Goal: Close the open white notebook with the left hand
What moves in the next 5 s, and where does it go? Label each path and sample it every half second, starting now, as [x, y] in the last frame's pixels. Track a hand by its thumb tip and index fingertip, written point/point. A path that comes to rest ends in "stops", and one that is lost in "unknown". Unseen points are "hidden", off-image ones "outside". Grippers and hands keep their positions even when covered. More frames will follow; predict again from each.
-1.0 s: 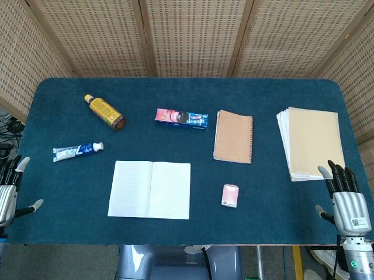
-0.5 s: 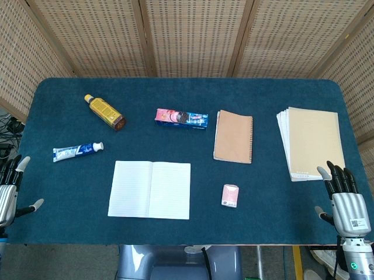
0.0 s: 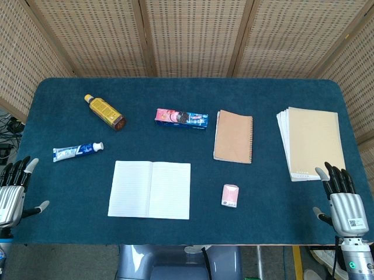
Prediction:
white notebook with yellow spine: [150, 190] [150, 190] [150, 190] [150, 190] [150, 190] [150, 189] [152, 185] [156, 181] [167, 182] [171, 183] [172, 184]
left robot hand: [49, 202]/[37, 159] [78, 208]/[79, 167] [110, 211]/[120, 178] [121, 217]/[135, 186] [124, 220]/[138, 190] [125, 218]/[140, 189] [127, 213]/[142, 186] [133, 207]/[151, 184] [145, 204]/[165, 185] [149, 204]/[171, 184] [123, 205]/[140, 178]
right robot hand: [314, 208]/[316, 168] [314, 208]/[317, 168] [315, 208]/[318, 167] [317, 206]/[321, 166] [317, 206]/[322, 166] stops

